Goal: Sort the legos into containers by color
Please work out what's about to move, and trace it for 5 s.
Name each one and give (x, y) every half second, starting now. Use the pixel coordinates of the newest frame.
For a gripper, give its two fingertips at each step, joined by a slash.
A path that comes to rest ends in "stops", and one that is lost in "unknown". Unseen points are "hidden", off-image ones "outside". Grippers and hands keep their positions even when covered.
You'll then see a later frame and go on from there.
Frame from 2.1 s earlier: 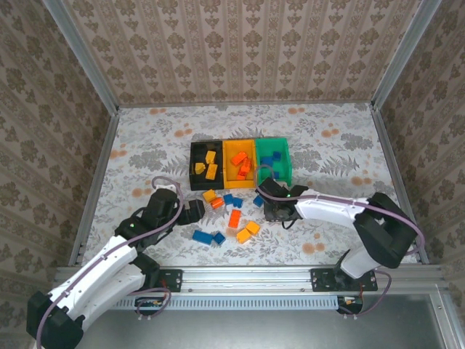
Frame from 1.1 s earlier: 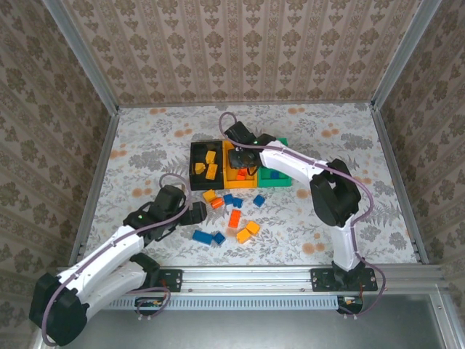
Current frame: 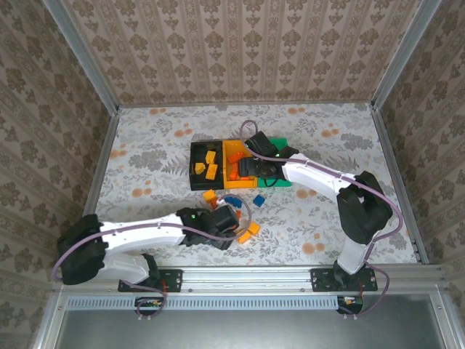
robot's left gripper: (209, 224)/(227, 235) (215, 229)/(226, 238) (218, 233)/(226, 239) (235, 200)/(243, 204) (263, 155)/(270, 157) (261, 144)/(279, 149) (224, 174)/(248, 180) (193, 234)/(217, 238) (191, 235)/(212, 242) (197, 234)/(211, 240) (213, 191)/(228, 195)
robot's right gripper: (244, 168)/(264, 167) (254, 160)/(274, 161) (262, 157)/(282, 159) (274, 164)/(294, 168) (282, 171)/(302, 176) (284, 171)/(304, 176) (281, 174)/(301, 179) (276, 176)/(296, 180) stops

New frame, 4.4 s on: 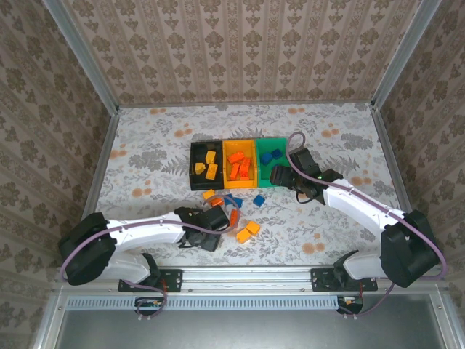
long blue lego brick: hidden hidden (264, 159) (267, 164) (269, 170) (270, 173) (270, 173) (270, 173) hidden hidden (270, 174)
robot's left gripper: (197, 235)/(211, 241) (209, 202)/(225, 206) (247, 152)/(261, 155) (263, 148)/(277, 150) (258, 148)/(279, 150) (217, 161)/(240, 162) (180, 198)/(204, 196) (175, 206)/(199, 202) (176, 208)/(200, 204) (177, 209)/(202, 205) (179, 205)/(203, 202)
robot's right gripper: (276, 175)/(296, 180) (276, 175)/(296, 179) (277, 177)/(298, 181) (279, 178)/(299, 182) (278, 178)/(299, 182) (259, 194)/(280, 194) (251, 195)/(268, 194) (256, 198)/(265, 197) (261, 168)/(270, 169) (260, 154)/(278, 155) (249, 184)/(270, 180)

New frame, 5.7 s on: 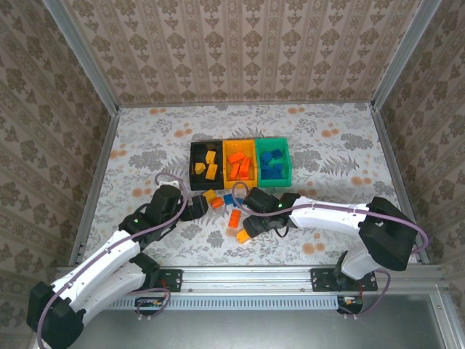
robot's left gripper: (179, 205)/(202, 201) (178, 206)/(202, 201) (178, 207)/(202, 203) (176, 207)/(200, 202) (173, 211)/(196, 206) (172, 213)/(196, 207) (175, 208)/(199, 202) (171, 209)/(195, 203) (170, 210)/(194, 203) stops
robot's right gripper: (251, 227)/(267, 218) (254, 223)/(267, 217) (253, 225)/(267, 217) (247, 213)/(254, 210) (205, 164)/(212, 161) (198, 161)/(215, 155) (222, 190)/(242, 181) (237, 242)/(253, 228) (241, 239)/(249, 232) (222, 198)/(231, 192) (199, 164)/(209, 160)

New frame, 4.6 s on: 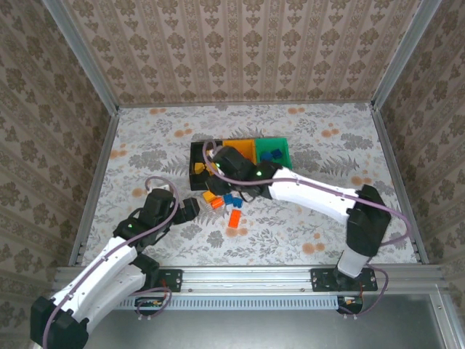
long orange lego brick: (235, 219) (235, 219) (235, 219) hidden hidden hidden hidden (237, 163) stops
robot's left gripper: (170, 211)/(193, 204) (170, 213)/(193, 207) (174, 214)/(197, 208) (215, 212)/(235, 218) (229, 214)/(242, 220) (234, 216)/(241, 219) (226, 183)/(234, 186) (234, 153)/(245, 154) (221, 156)/(246, 158) (191, 195)/(216, 195) (184, 200)/(209, 197)
robot's right gripper: (213, 183)/(222, 178) (198, 163)/(209, 159) (198, 163)/(217, 157) (244, 171)/(264, 169) (266, 170)/(288, 169) (271, 167)/(292, 167) (273, 169)/(294, 171) (272, 173)/(294, 174) (256, 186)/(276, 183) (232, 201)/(249, 195) (232, 201)/(240, 197)

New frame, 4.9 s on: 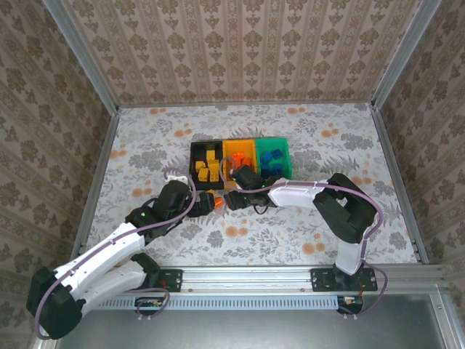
robot's left gripper: (185, 200)/(209, 198) (184, 200)/(208, 197) (186, 201)/(210, 198) (182, 201)/(206, 197) (182, 202)/(206, 198) (184, 204)/(207, 200) (194, 206)/(213, 204) (205, 203)/(225, 205) (201, 206)/(214, 207) (202, 206)/(217, 207) (204, 209)/(214, 209)
robot's right gripper: (231, 201)/(242, 197) (236, 201)/(241, 199) (234, 194)/(250, 187) (234, 210)/(243, 206) (239, 192)/(245, 189) (268, 161)/(274, 161) (255, 159)/(274, 159) (256, 164)/(276, 164) (258, 163)/(278, 163) stops

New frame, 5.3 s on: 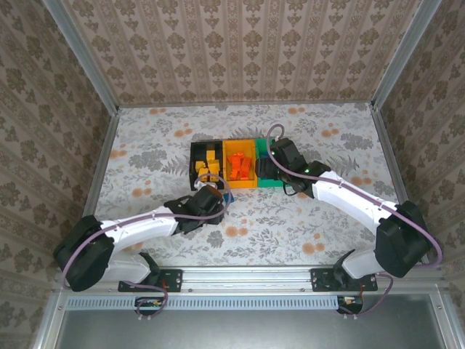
robot's left gripper: (206, 209)/(218, 210) (204, 201)/(219, 205) (207, 200)/(218, 204) (210, 202)/(216, 204) (219, 186)/(226, 188) (231, 165)/(242, 167) (214, 163)/(240, 164) (171, 201)/(196, 197) (163, 212)/(187, 206) stops
robot's right gripper: (261, 165)/(281, 165) (262, 167)/(283, 167) (264, 164)/(284, 165) (265, 164)/(286, 164) (269, 166)/(289, 167) (270, 168)/(290, 169) (260, 175)/(281, 174) (226, 206)/(244, 198) (223, 200)/(236, 194) (228, 203)/(235, 199) (253, 167)/(261, 166)

